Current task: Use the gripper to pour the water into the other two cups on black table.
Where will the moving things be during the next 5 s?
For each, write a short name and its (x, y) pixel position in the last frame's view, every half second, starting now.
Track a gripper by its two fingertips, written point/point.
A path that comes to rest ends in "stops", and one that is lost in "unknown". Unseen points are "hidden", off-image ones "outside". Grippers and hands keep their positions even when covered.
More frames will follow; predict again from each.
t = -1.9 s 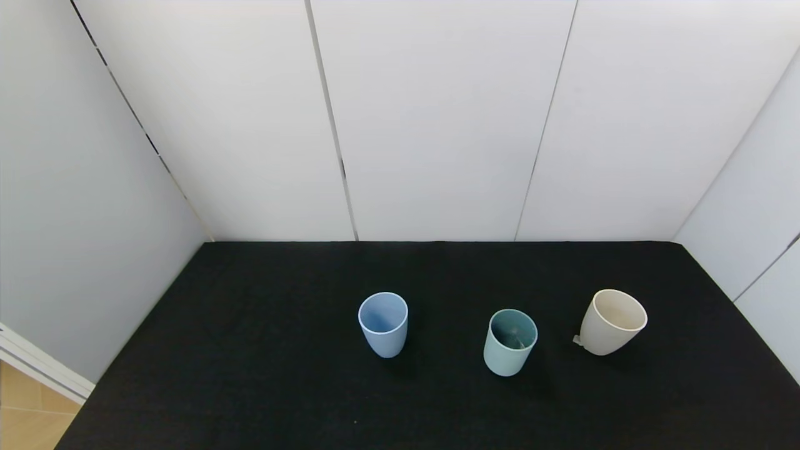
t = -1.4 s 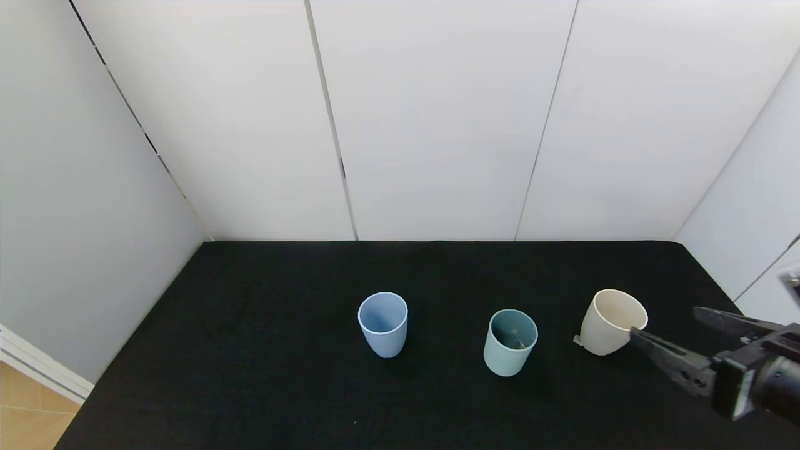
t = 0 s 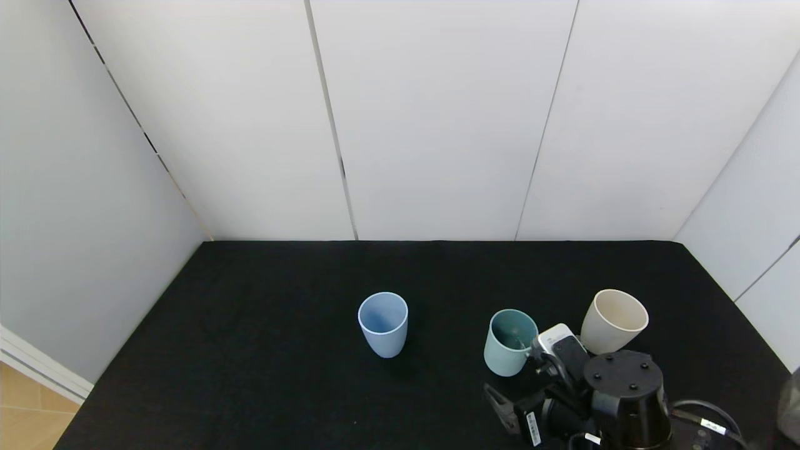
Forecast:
teal cup: (510, 342) (510, 342) (511, 342) (510, 337) (506, 325) (499, 300) (478, 286) (460, 280) (443, 277) (431, 275) (420, 274)
robot's right gripper: (491, 390)/(542, 362) (484, 364)/(534, 343) (482, 347)/(531, 329) (487, 345)/(521, 332) (485, 332)/(519, 319) (478, 305)/(511, 288) (465, 295)/(495, 270) (447, 281)/(472, 251) (436, 286)/(455, 251) (435, 277)/(447, 240) (420, 283)/(427, 245)

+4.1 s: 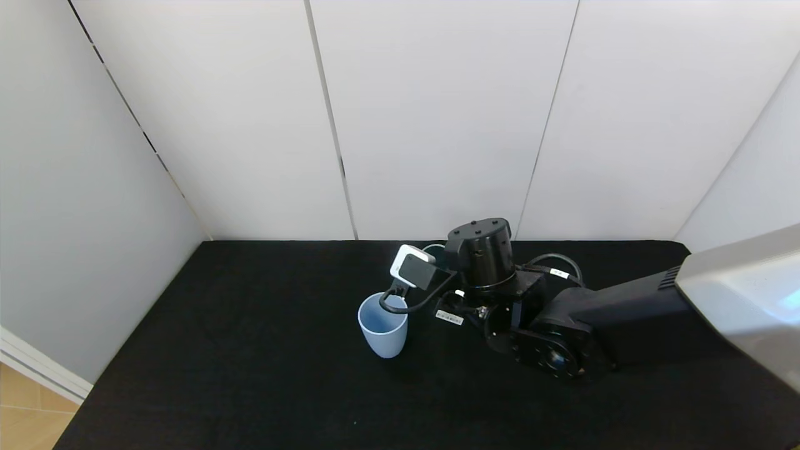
teal cup: (441, 276) (430, 275) (418, 274) (409, 272) (411, 267) (413, 263) (428, 255) (454, 244) (480, 233) (567, 215) (671, 215)
robot's right gripper: (436, 284)/(454, 249) (435, 278)/(446, 241) (416, 284)/(422, 247) (405, 286)/(405, 249) (406, 276)/(403, 241) (408, 273)/(404, 238) (422, 276)/(423, 240) (429, 281)/(447, 247) (455, 267)/(486, 241) (546, 216)/(583, 196) (655, 210)/(701, 192)

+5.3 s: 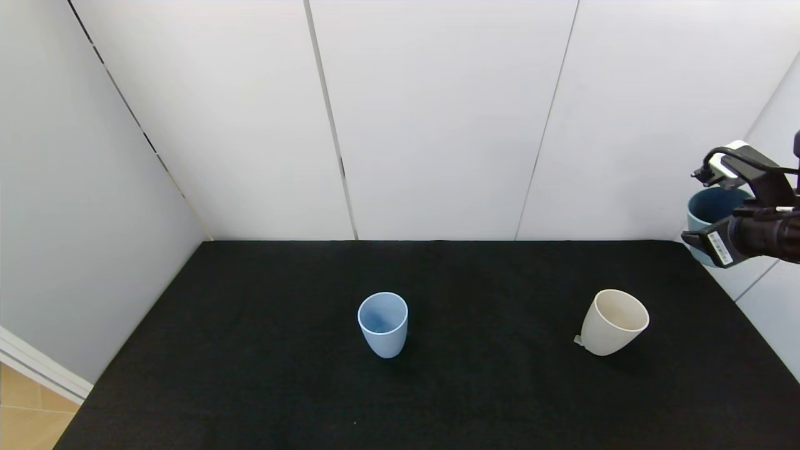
teal cup: (718, 226) (713, 268) (700, 282) (684, 290) (672, 287) (667, 285) (663, 283) (661, 278) stops
robot's right gripper: (690, 234)/(737, 213) (700, 286)/(739, 256) (691, 308)/(718, 271) (668, 305)/(688, 268) (661, 302)/(671, 263) (668, 299)/(670, 259) (667, 299)/(666, 259) (665, 289)/(661, 249) (664, 291)/(656, 252) stops

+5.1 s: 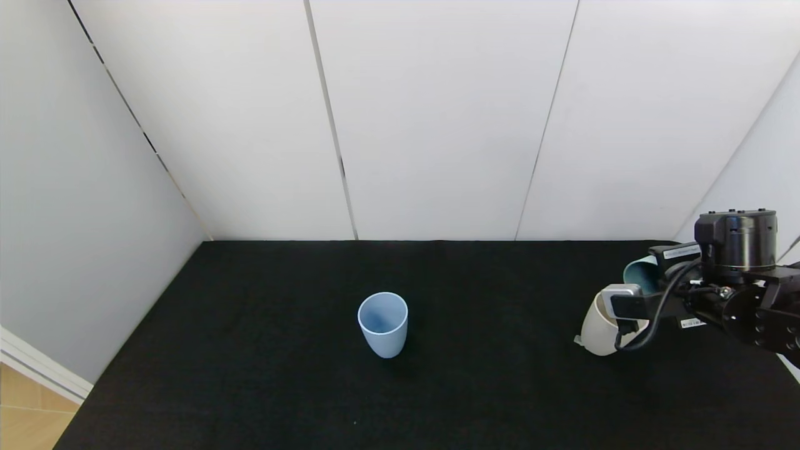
teal cup: (659, 278) (663, 281) (662, 255) (637, 234) (615, 242) (600, 272) (585, 301) (571, 327) (550, 346) (545, 355) (542, 361)
robot's right gripper: (664, 292)/(655, 253) (664, 295)/(667, 254) (650, 268)/(672, 229) (617, 238)/(655, 208) (582, 245)/(626, 230) (570, 284)/(615, 274) (555, 300)/(599, 291) (546, 327)/(587, 315) (525, 348)/(562, 333) (519, 366)/(554, 350) (519, 367)/(554, 350)

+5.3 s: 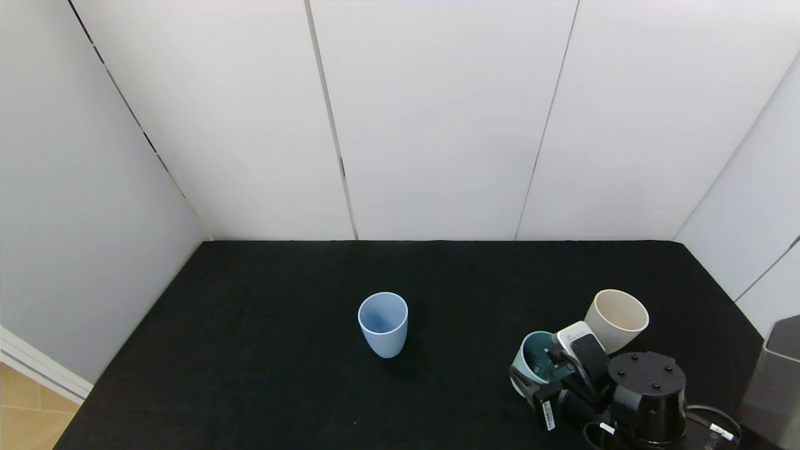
robot's right gripper: (517, 370)/(552, 352) (512, 375)/(556, 353) (508, 351)/(558, 328) (517, 340)/(571, 316) (557, 341)/(619, 317) (617, 370)/(687, 345) (687, 424)/(761, 391) outside outside outside outside

